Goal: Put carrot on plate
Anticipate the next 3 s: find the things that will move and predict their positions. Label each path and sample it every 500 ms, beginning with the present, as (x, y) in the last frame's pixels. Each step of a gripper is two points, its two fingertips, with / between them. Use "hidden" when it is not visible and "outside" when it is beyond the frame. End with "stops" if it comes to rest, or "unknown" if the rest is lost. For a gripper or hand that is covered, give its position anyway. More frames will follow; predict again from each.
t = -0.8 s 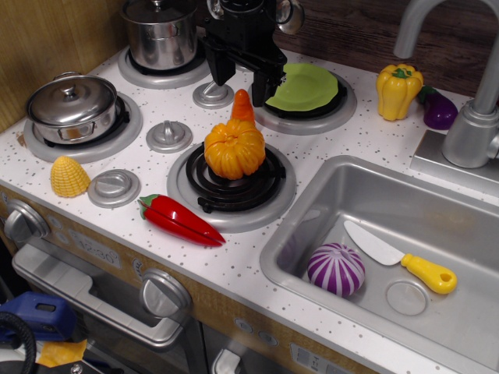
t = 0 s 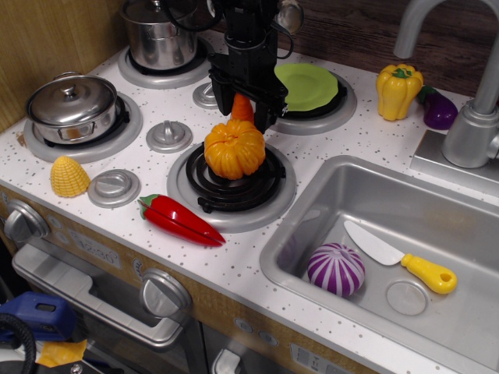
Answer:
orange toy carrot: (242, 111) (244, 110) (247, 96) (261, 75) (281, 59) (289, 64) (290, 74)
black robot gripper: (225, 115)/(261, 132) (232, 113)/(255, 126) (234, 94)/(257, 107) (248, 70)/(270, 84) (266, 55)/(288, 69) (272, 57)/(298, 73) (271, 65)/(301, 83)

